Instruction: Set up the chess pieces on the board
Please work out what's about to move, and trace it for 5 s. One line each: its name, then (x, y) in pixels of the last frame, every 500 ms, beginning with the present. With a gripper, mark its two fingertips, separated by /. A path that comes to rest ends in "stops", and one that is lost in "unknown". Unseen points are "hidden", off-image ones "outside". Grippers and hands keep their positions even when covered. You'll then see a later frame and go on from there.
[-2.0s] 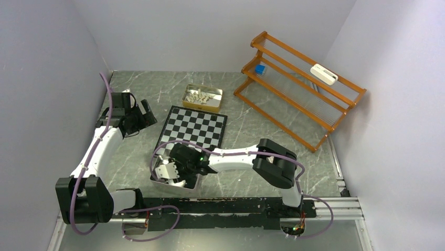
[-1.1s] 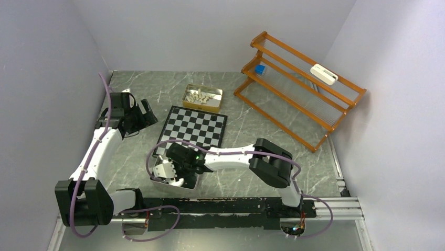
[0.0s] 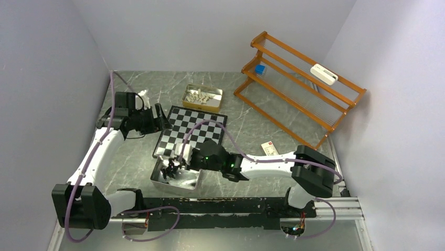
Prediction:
black chess piece: (170, 162) (192, 137) (195, 137) (197, 137) (203, 135) (209, 133) hidden hidden hidden hidden hidden
robot's left gripper: (159, 130)/(172, 127) (184, 133)/(193, 133) (192, 135)/(199, 136) (196, 136)/(199, 136) (198, 135)/(200, 135) (207, 130)/(209, 130) (217, 125)/(219, 126) (216, 132)/(218, 132) stops
robot's right gripper: (178, 159)/(178, 157) (193, 140)/(194, 138) (195, 139)/(196, 138) (197, 139)/(198, 137) (198, 144)/(204, 138) (210, 148)/(226, 135) (229, 143)/(248, 134) (237, 145)/(255, 137) stops

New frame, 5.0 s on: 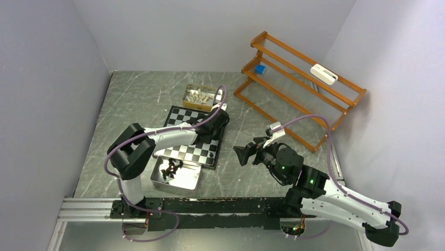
robot's left gripper: (216, 133)/(219, 133) (214, 132)/(221, 134) (214, 121)/(227, 124) (193, 126)/(202, 128) (178, 157)/(185, 158) (179, 165)/(183, 165) stops

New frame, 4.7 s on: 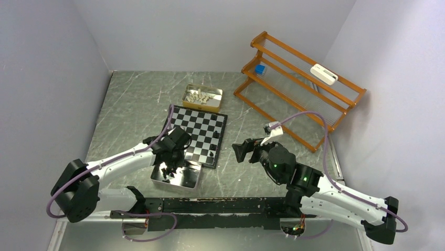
robot's left gripper: (180, 165)/(181, 165) (178, 164)/(181, 163) (179, 165)/(182, 165) (181, 165)/(181, 165) (182, 166)/(183, 166) (191, 168)/(192, 168) (197, 172)/(198, 172) (199, 174)/(200, 174) (199, 173)/(199, 173) (196, 163)/(201, 164) (199, 160)/(202, 160)
robot's right gripper: (233, 144)/(252, 139) (233, 144)/(251, 139) (233, 144)/(251, 139) (233, 144)/(251, 139) (231, 145)/(249, 140) (214, 160)/(219, 149) (205, 173)/(204, 164) (200, 177)/(198, 169) (199, 172)/(199, 170) (198, 166)/(198, 164) (198, 162)/(199, 159)

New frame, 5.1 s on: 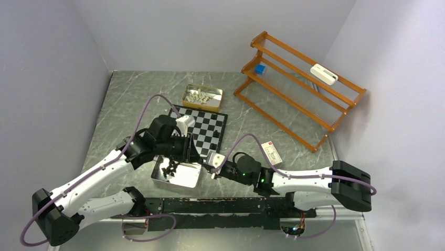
black pawn: (202, 160) (202, 158) (202, 156) (206, 147) (208, 140) (209, 141) (209, 141) (209, 141) (209, 141) (207, 143) (206, 145)
robot's left gripper: (199, 159)/(202, 159) (200, 156)/(202, 156) (202, 154)/(203, 154) (204, 144)/(205, 144) (207, 138)/(208, 139) (210, 141)/(211, 141) (210, 141)/(211, 142) (211, 141)/(212, 141) (212, 140)/(213, 140) (209, 141)/(210, 141) (207, 143)/(208, 143)
robot's right gripper: (198, 161)/(199, 158) (199, 158)/(200, 156) (200, 156)/(201, 154) (199, 162)/(213, 144) (218, 156)/(235, 141) (230, 154)/(247, 140) stops

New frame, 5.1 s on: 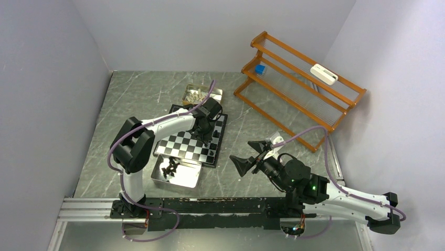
robot's left gripper: (207, 143)/(208, 143) (206, 144)/(208, 144) (205, 144)/(208, 145) (204, 140)/(209, 142) (185, 151)/(191, 152) (169, 159)/(174, 159) (168, 161)/(172, 161) (168, 163)/(171, 163) (170, 164)/(171, 164) (170, 160)/(172, 160) (181, 140)/(183, 140)

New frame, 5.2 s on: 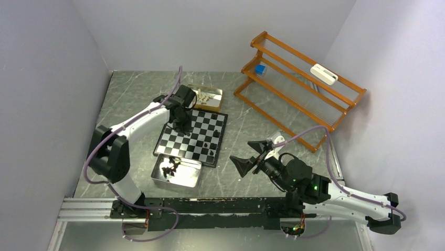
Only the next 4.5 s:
robot's left gripper: (188, 134)/(189, 134) (206, 133)/(207, 133) (209, 134)/(210, 134) (210, 136)/(211, 137) (209, 137)/(210, 137) (208, 138)/(209, 139) (207, 137)/(211, 138) (207, 134)/(211, 135) (190, 139)/(195, 140) (166, 154)/(171, 154)

